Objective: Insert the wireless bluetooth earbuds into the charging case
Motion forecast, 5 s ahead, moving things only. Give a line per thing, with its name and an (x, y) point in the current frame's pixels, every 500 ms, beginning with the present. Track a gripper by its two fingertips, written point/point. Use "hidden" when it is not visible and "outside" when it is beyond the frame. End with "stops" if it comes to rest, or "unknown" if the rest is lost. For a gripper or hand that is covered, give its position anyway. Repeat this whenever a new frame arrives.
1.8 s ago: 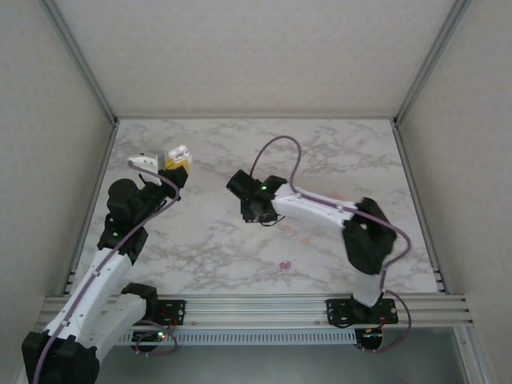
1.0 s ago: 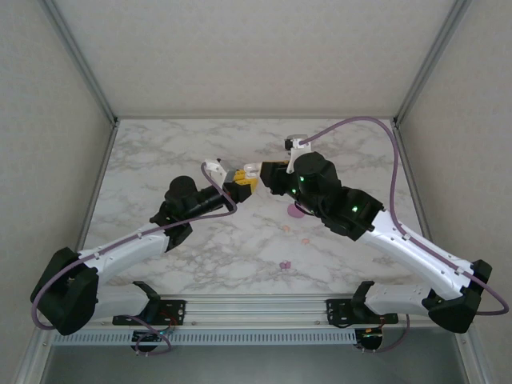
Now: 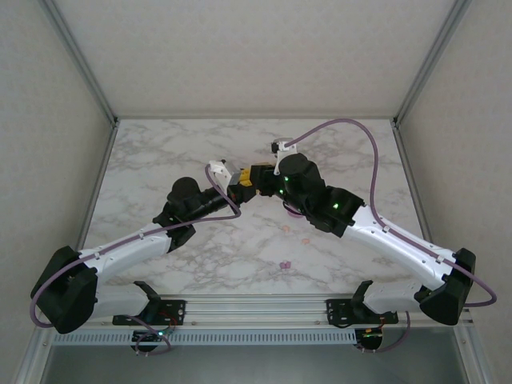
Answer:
white charging case: hidden hidden hidden hidden hidden (255, 170) (257, 175) (254, 177) (255, 176) hidden (239, 180)
robot's left gripper: (257, 173)/(260, 177) (256, 172)/(259, 176) (257, 172)/(260, 176) (255, 172)/(258, 176) (255, 172)/(258, 176) (253, 173)/(256, 178) (253, 178)/(256, 183) (255, 174)/(258, 179) (253, 177)/(257, 178) (243, 180)/(247, 179) (229, 183)/(241, 180)
robot's right gripper: (250, 168)/(257, 168) (249, 170)/(256, 170) (248, 172)/(256, 171) (245, 172)/(256, 170) (243, 172)/(258, 170) (267, 152)/(281, 152) (249, 162)/(262, 161) (265, 176)/(279, 174) (309, 188)/(325, 192) (311, 198)/(327, 202) (297, 199)/(317, 200)

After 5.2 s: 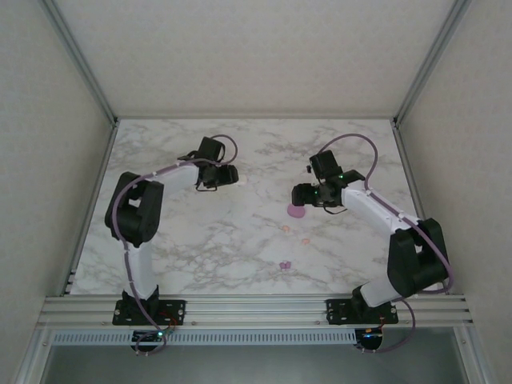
purple charging case: (296, 210) (293, 213) (290, 215) (291, 216) (295, 217) (294, 202) (291, 183) (278, 174) (275, 171) (272, 170) (263, 159)
robot's left gripper: (221, 180)/(234, 177) (197, 175)/(213, 172) (175, 175)/(194, 170) (174, 174)/(192, 170) (172, 174)/(191, 170) (179, 173)/(198, 169) (186, 155)/(209, 147) (241, 160)/(259, 159) (266, 170)/(279, 170) (269, 166)/(271, 165) (258, 154)/(260, 152)
robot's right gripper: (294, 199)/(315, 200) (290, 198)/(306, 200) (281, 210)/(294, 211) (281, 218)/(294, 214) (286, 218)/(299, 212) (288, 221)/(299, 217) (282, 191)/(292, 185) (269, 181)/(276, 171) (266, 182)/(272, 172) (267, 180)/(278, 166) (270, 181)/(281, 162)

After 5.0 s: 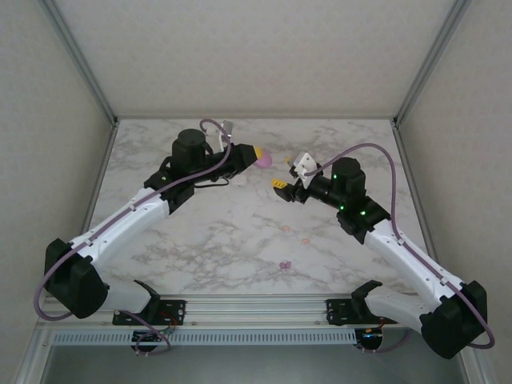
purple charging case: (262, 159) (265, 158) (264, 157) (262, 157) (260, 159) (259, 162) (259, 162) (259, 162) (259, 161) (255, 160) (241, 158)
robot's left gripper: (257, 154)/(260, 152) (260, 152)/(262, 150) (260, 153)/(263, 150) (256, 153)/(263, 149) (234, 149)/(246, 167) (251, 154)/(256, 174) (255, 159)/(259, 174) (257, 161)/(259, 172) (256, 163)/(258, 173) (254, 163)/(257, 172) (239, 159)/(245, 165)
robot's right gripper: (271, 181)/(282, 162) (261, 175)/(269, 156) (261, 169)/(268, 154) (261, 168)/(265, 157) (263, 169)/(266, 159) (263, 173)/(264, 163) (263, 173)/(264, 163) (263, 174)/(264, 162) (265, 170)/(269, 153) (266, 156)/(273, 141) (303, 146)/(316, 146)

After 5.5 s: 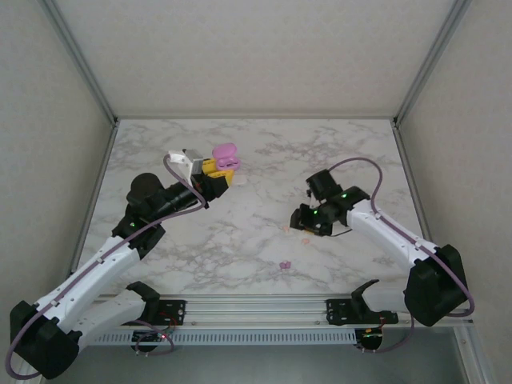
purple charging case: (226, 156) (228, 158) (230, 161) (231, 163) (228, 163) (226, 164) stops
purple earbud: (288, 265) (288, 265) (288, 265) (288, 265) (288, 265) (288, 265) (289, 265) (290, 265) (291, 264) hidden (282, 244)
robot's left gripper: (223, 162)/(230, 169) (225, 166)/(231, 172) (227, 169)/(232, 176) (228, 169)/(234, 175) (225, 169)/(231, 175) (223, 170)/(229, 176) stops
robot's right gripper: (291, 226)/(302, 230) (293, 239)/(302, 242) (295, 233)/(304, 237) (290, 239)/(299, 242) (284, 249)/(292, 251) (281, 260)/(289, 261) (282, 265)/(289, 266) (285, 266)/(292, 267) (287, 267)/(293, 268) (280, 250)/(286, 250) (280, 244)/(289, 242)

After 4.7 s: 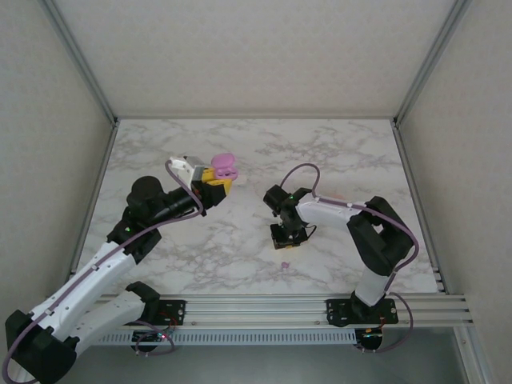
robot's right gripper: (277, 249)/(283, 248) (281, 242)/(291, 241) (285, 243)/(295, 243) (276, 242)/(286, 243) (272, 240)/(283, 241) (270, 246)/(280, 247) (261, 250)/(271, 251) (265, 241)/(274, 240) (267, 245)/(275, 243) (268, 245)/(277, 243) (271, 243)/(278, 242)

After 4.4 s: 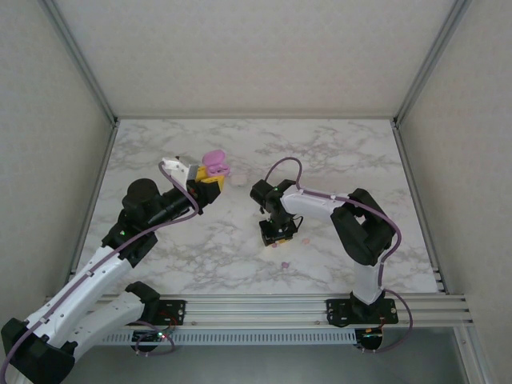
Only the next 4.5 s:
purple charging case: (216, 163) (216, 163) (217, 163) (217, 163) (219, 163) (225, 164) (236, 169) (242, 171) stops
purple earbud: (274, 244) (275, 244) (276, 244) (277, 244) (273, 217) (266, 188) (258, 177) (253, 173) stops
robot's left gripper: (212, 170)/(220, 175) (213, 170)/(220, 175) (213, 170)/(220, 175) (213, 170)/(220, 175) (216, 170)/(223, 175) (221, 170)/(228, 175) (231, 172)/(237, 180) (236, 171)/(242, 180) stops
robot's right gripper: (267, 245)/(276, 243) (271, 244)/(278, 242) (270, 243)/(277, 241) (270, 244)/(276, 243) (265, 219)/(269, 220) (262, 184)/(263, 187) (260, 169)/(260, 172) (251, 171)/(252, 173) stops

